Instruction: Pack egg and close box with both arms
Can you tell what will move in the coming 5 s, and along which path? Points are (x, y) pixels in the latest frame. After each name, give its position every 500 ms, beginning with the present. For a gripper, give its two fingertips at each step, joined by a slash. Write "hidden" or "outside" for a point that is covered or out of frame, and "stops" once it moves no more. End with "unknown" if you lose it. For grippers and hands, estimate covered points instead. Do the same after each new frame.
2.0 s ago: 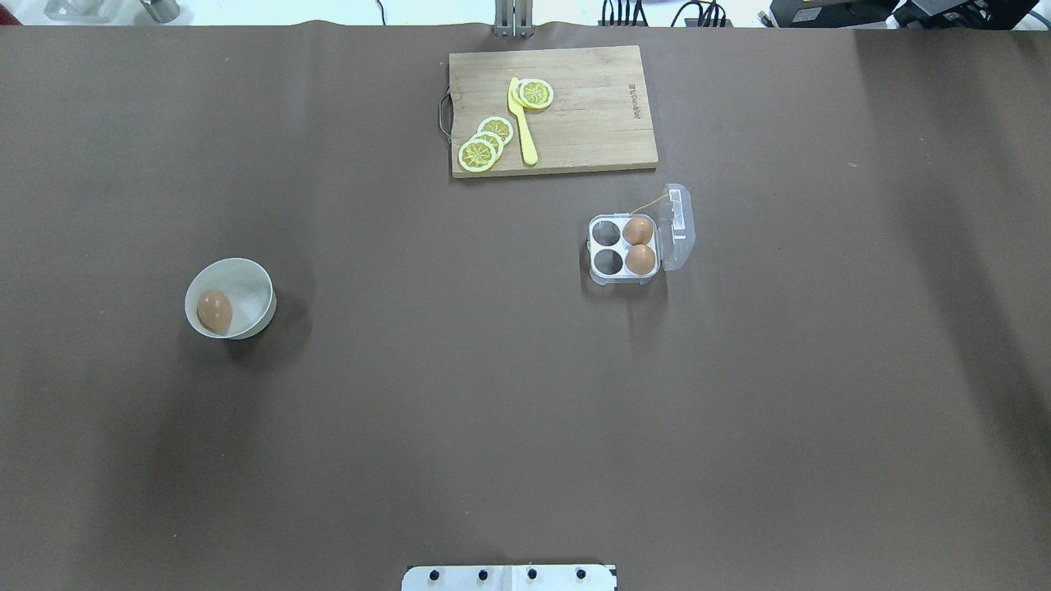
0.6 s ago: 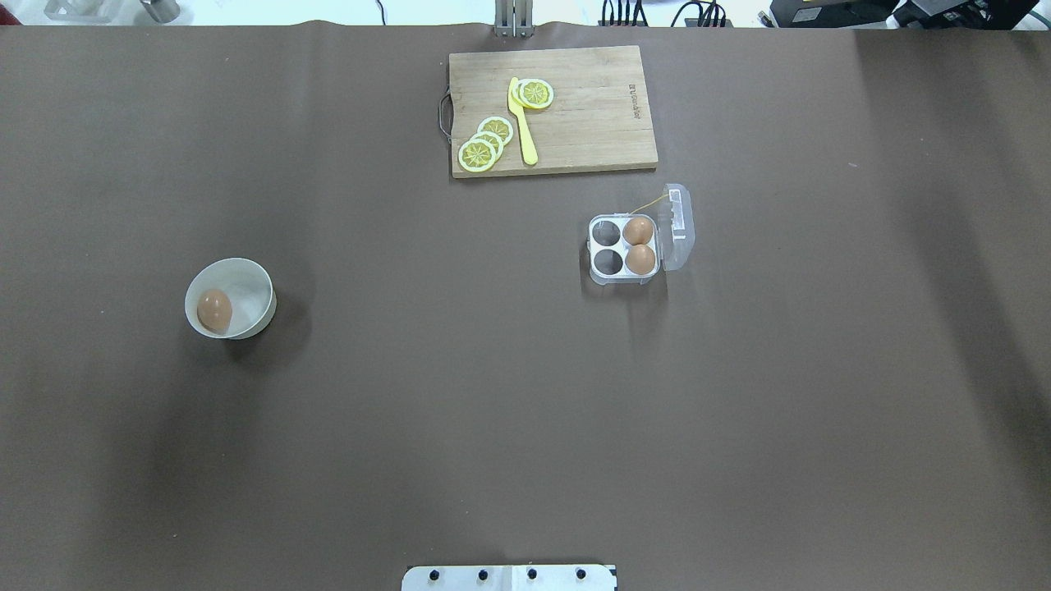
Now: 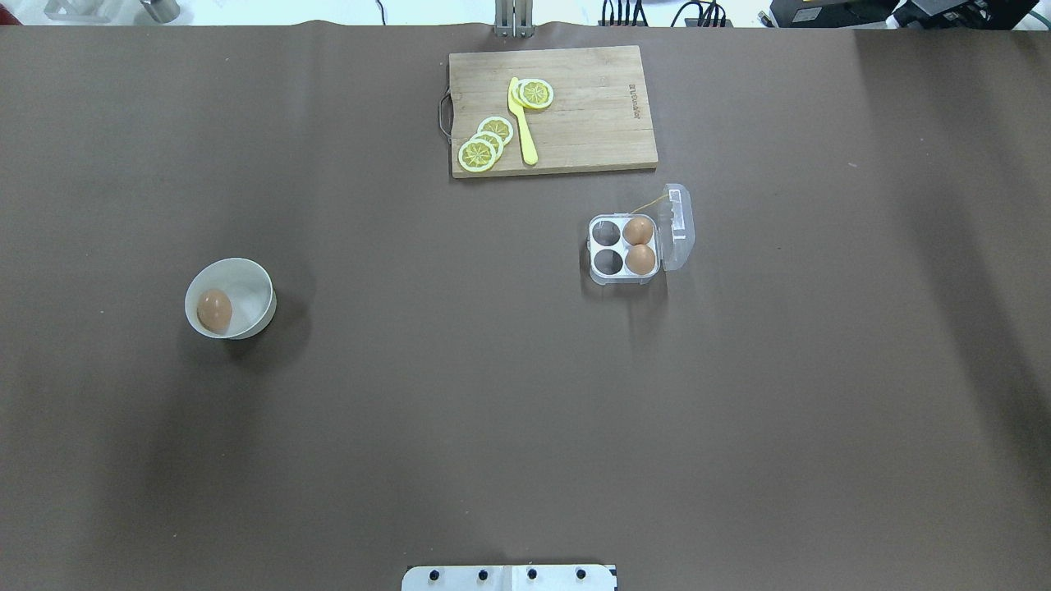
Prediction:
robot's left gripper: outside outside outside outside outside (28, 125)/(97, 132) (144, 193)/(211, 192) (181, 238)/(247, 237) (190, 263)/(255, 263) (194, 275)/(248, 275) (201, 288)/(251, 289)

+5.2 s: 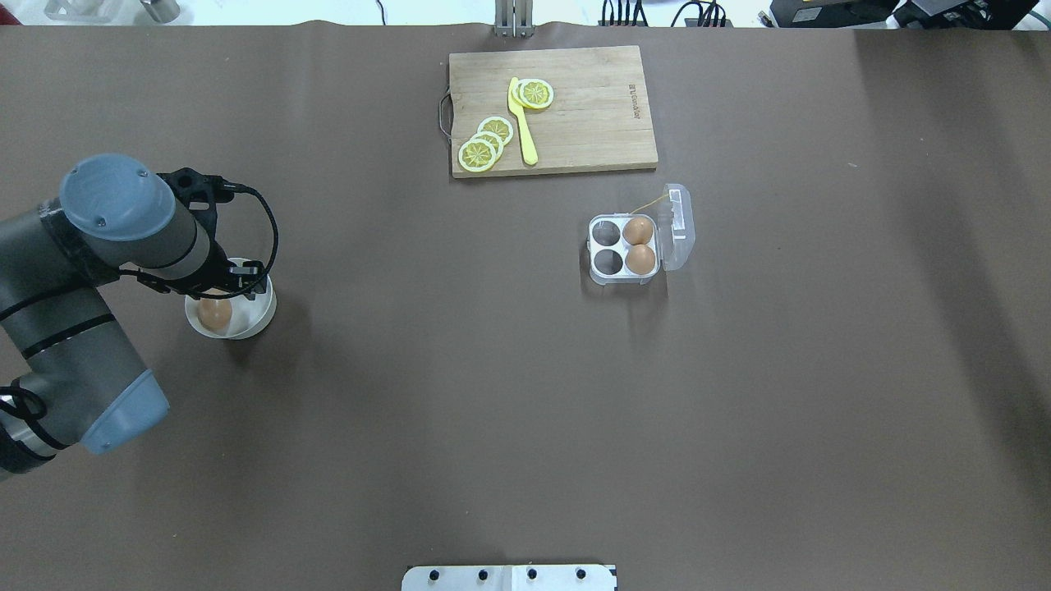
brown egg: (213, 310) (213, 310) (215, 312) (217, 314) (219, 314) (222, 315) (222, 314) (222, 300) (274, 282) (399, 257) (499, 239)
robot's left gripper: (201, 293)/(251, 294) (193, 300)/(244, 301) (200, 307)/(251, 308) (202, 311)/(252, 312) (203, 311)/(250, 313) (206, 312)/(246, 313) (210, 312)/(243, 313) (197, 308)/(231, 309) (252, 266)/(286, 264) (387, 245)/(420, 238) (489, 247)/(518, 238)

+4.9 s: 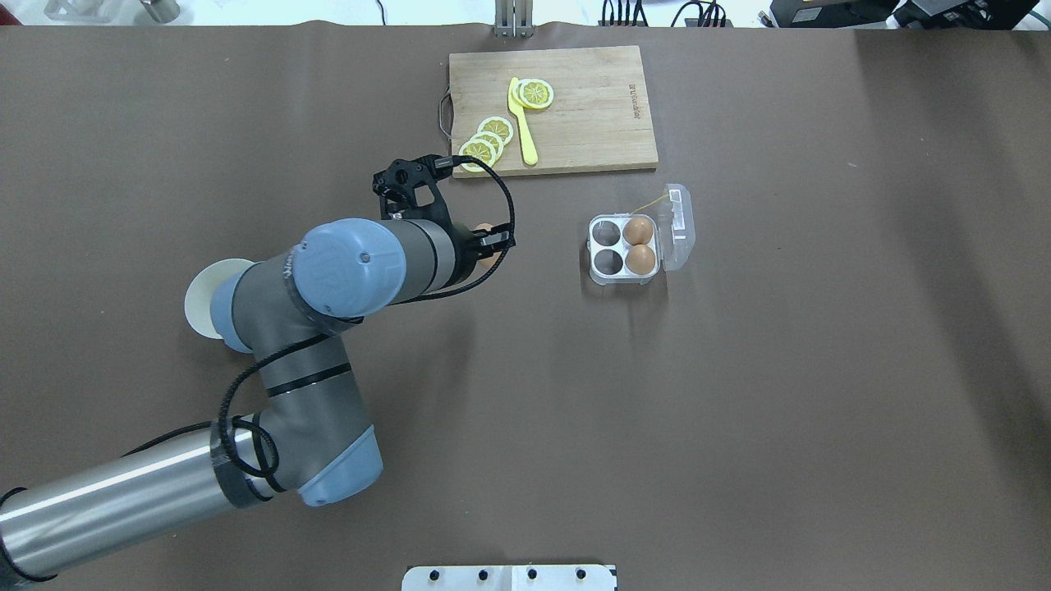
brown egg: (486, 241) (553, 229) (600, 223) (614, 217) (615, 217) (606, 222) stops
robot's left gripper: (474, 248)/(504, 240) (542, 236)/(572, 226) (588, 232)/(618, 223) (606, 223)/(637, 214) (600, 224)/(630, 216) (589, 228)/(619, 220) (591, 228)/(622, 219) (579, 232)/(637, 216) (558, 208)/(620, 195) (433, 176)/(498, 164) (303, 136)/(369, 123)
robot's right gripper: outside outside outside outside outside outside outside outside outside (1025, 176)/outside (897, 200)/(926, 204)

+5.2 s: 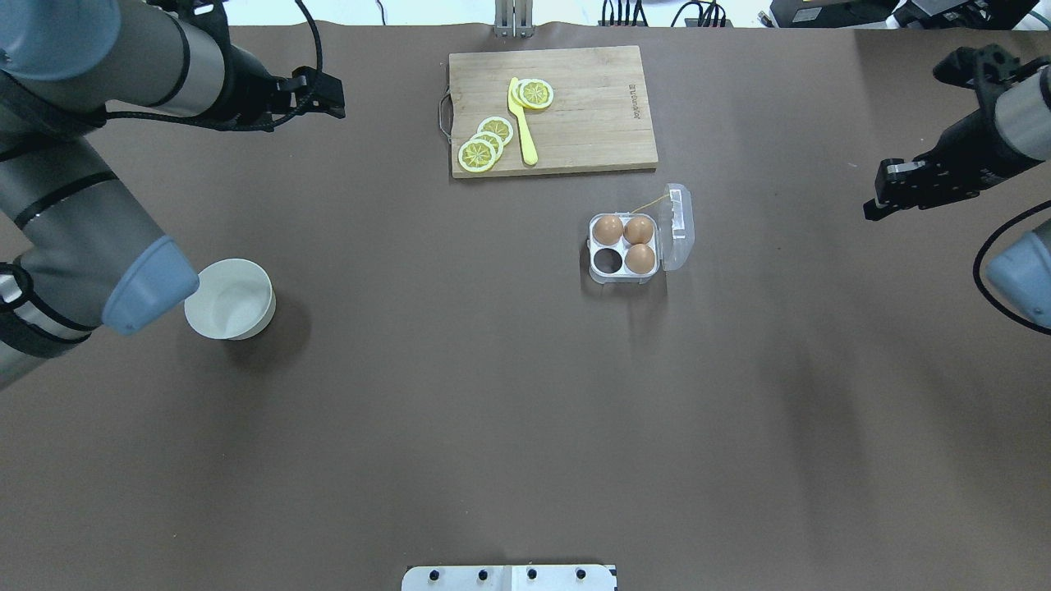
robot's left gripper: (278, 124)/(343, 111) (251, 101)/(317, 88) (246, 95)/(313, 81) (244, 93)/(310, 79) (234, 92)/(300, 78) (197, 108)/(264, 100) (63, 119)/(135, 123) outside/(9, 126) outside outside outside
robot's right gripper: (866, 209)/(876, 210) (797, 219)/(797, 219) (729, 237)/(729, 237) (674, 225)/(674, 225) (610, 220)/(610, 220) (576, 201)/(578, 202) (594, 136)/(645, 158) (763, 89)/(829, 96) (958, 141)/(1027, 132) outside outside

